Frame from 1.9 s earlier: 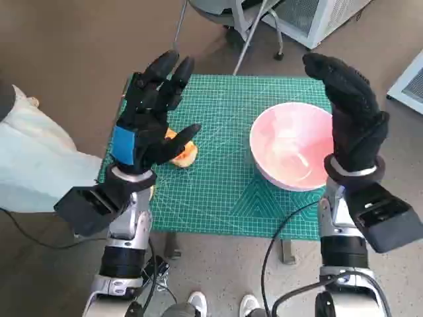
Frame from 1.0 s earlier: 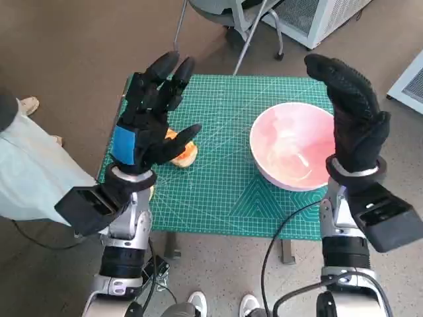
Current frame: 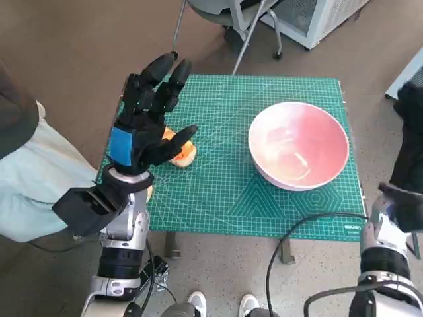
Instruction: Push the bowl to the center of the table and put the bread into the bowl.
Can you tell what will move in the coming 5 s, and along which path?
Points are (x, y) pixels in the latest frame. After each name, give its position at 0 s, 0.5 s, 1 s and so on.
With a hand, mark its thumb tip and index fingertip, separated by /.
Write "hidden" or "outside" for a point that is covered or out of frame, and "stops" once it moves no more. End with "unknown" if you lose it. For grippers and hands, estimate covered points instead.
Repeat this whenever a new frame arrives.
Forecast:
pink bowl: (299, 146) (299, 146) (292, 145) (270, 145) (246, 143) (240, 142) stops
left robot hand: (196, 127)/(188, 61) (193, 126)/(184, 60) (188, 129)/(180, 61) (179, 135)/(169, 68) (172, 141)/(160, 77) (163, 146)/(162, 91) (156, 147)/(167, 98) (156, 147)/(176, 105) (160, 152)/(183, 120) (164, 155)/(185, 127) (165, 157)/(187, 131)
right robot hand: outside (422, 143)/(399, 121) (401, 137)/(369, 122) (377, 125)/(344, 110) (362, 113)/(328, 94) (376, 83)/(339, 67) (380, 73)/(328, 49) (374, 97)/(303, 54) (376, 120)/(304, 65) (379, 128)/(307, 69) (376, 130)/(304, 73)

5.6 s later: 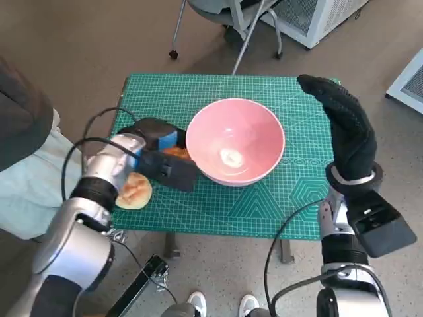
oblong striped bread: (174, 151) (147, 127) (176, 66) (230, 106) (236, 135) (234, 148) (233, 153) stops
left robot hand: (167, 158)/(188, 137) (139, 135)/(157, 112) (167, 83)/(192, 46) (218, 116)/(247, 88) (224, 139)/(253, 119) (215, 141)/(254, 108) (192, 153)/(233, 110) (162, 176)/(198, 127) (132, 198)/(162, 143) (129, 202)/(157, 155) (133, 201)/(160, 166)

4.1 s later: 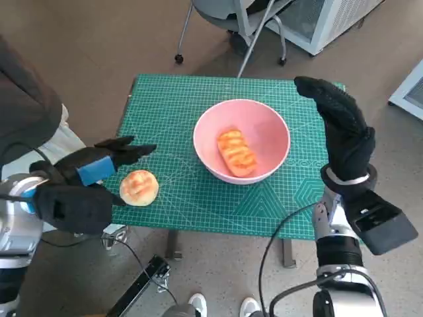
round bread bun: (134, 190) (135, 188) (139, 181) (158, 150) (176, 120) (198, 112) (227, 139) (225, 151) (217, 155) stops
left robot hand: (126, 203)/(155, 147) (130, 202)/(158, 157) (137, 196)/(164, 160) (156, 168)/(185, 134) (175, 141)/(205, 107) (195, 132)/(229, 101) (218, 152)/(257, 125) (235, 166)/(272, 119) (216, 124)/(219, 54) (183, 106)/(172, 26) (183, 117)/(175, 38)
right robot hand: (371, 129)/(297, 81) (372, 129)/(296, 81) (373, 128)/(295, 81) (371, 128)/(295, 81) (370, 129)/(294, 81) (370, 129)/(294, 81) (371, 131)/(294, 82) (377, 131)/(301, 81) (386, 123)/(310, 71) (394, 108)/(314, 53) (392, 98)/(310, 42)

